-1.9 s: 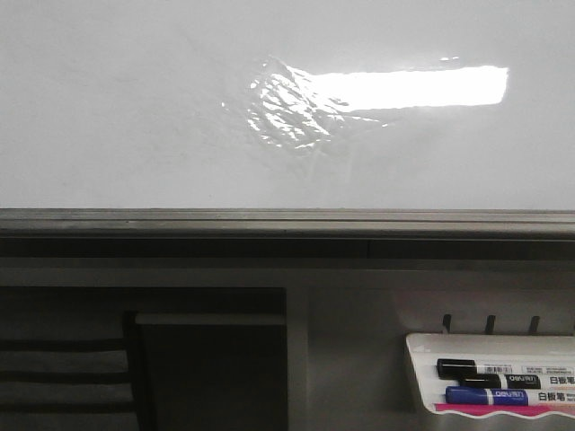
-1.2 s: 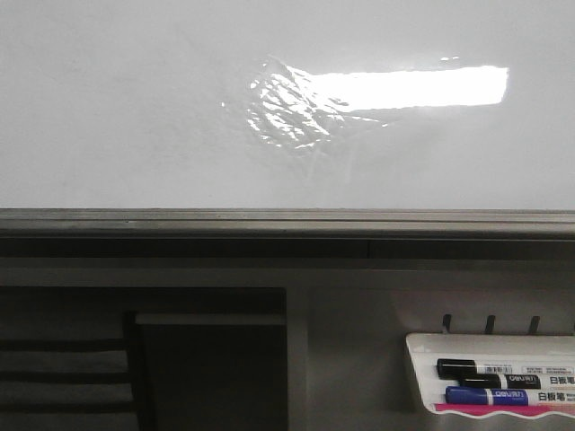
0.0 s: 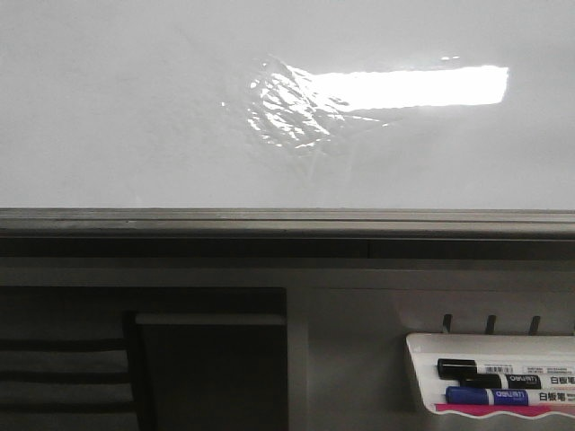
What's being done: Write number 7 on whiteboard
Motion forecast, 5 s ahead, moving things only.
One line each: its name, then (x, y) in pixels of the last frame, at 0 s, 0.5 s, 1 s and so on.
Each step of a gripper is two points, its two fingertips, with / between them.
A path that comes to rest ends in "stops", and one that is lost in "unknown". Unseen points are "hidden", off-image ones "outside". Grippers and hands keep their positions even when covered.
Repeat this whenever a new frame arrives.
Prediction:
black whiteboard marker with taped red magnet: hidden hidden hidden hidden hidden hidden hidden hidden hidden (43, 88) (151, 74)
left gripper: outside outside outside outside outside outside outside outside outside (15, 155)/(20, 124) (113, 158)/(126, 128)

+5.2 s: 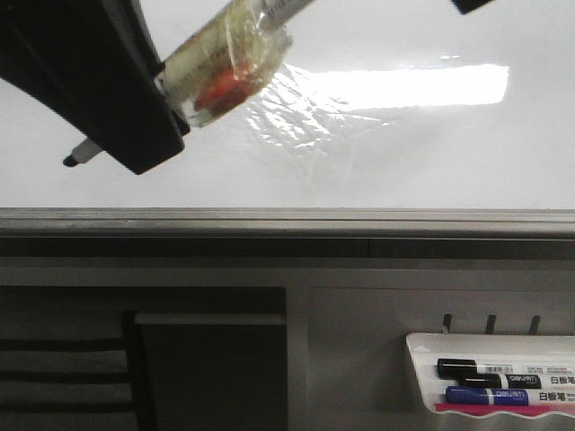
black whiteboard marker with taped red magnet: (205, 66) (201, 67) (207, 85) (219, 108) (227, 105) (227, 104) (239, 98) (382, 0) (390, 8) (372, 31) (358, 58)
left gripper: (162, 160)/(180, 130) (158, 161)/(177, 131) (162, 177)/(180, 147) (171, 196)/(187, 166) (180, 189)/(195, 160) (180, 187)/(195, 158) (192, 169)/(190, 103) outside outside outside outside
right gripper: (458, 6)/(467, 0) outside (277, 36)/(303, 41) (275, 69)/(296, 62) (272, 76)/(293, 67) (270, 90)/(292, 77) (281, 87)/(301, 75) outside outside (391, 24)/(417, 28) (369, 49)/(398, 55)

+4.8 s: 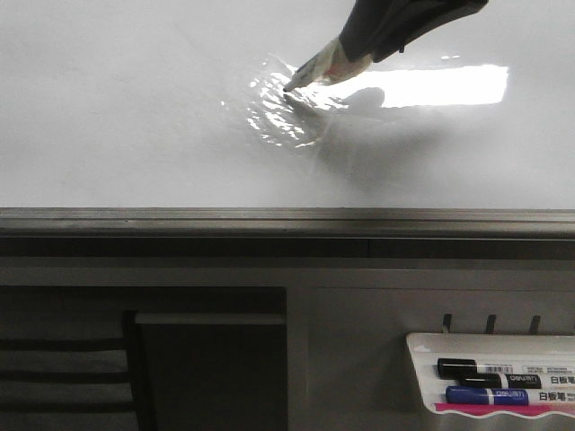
black whiteboard marker with taped red magnet: (338, 59) (387, 56) (392, 47) (396, 39) (400, 32) (402, 32) (402, 34) (321, 41) (107, 47) (0, 38) (1, 70)
left gripper: outside outside outside outside (257, 87)/(255, 42) (354, 116)/(341, 74) (362, 119)/(351, 87) (282, 114)/(277, 85) outside (2, 39)/(0, 47) (15, 76)/(0, 83)
right gripper: (348, 52)/(376, 57) (402, 45)/(429, 50) (421, 37)/(445, 38) (441, 29)/(460, 25) (456, 23)/(473, 16) (456, 23)/(473, 16) (457, 24)/(474, 17) outside outside outside outside

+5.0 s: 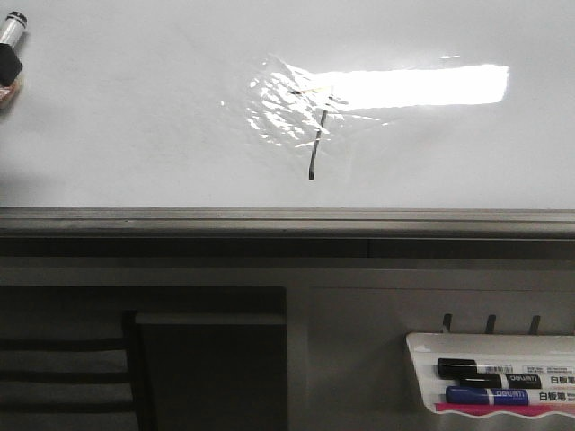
left gripper: (15, 76)/(0, 83) (4, 67)/(0, 75) outside outside outside outside outside outside outside outside outside

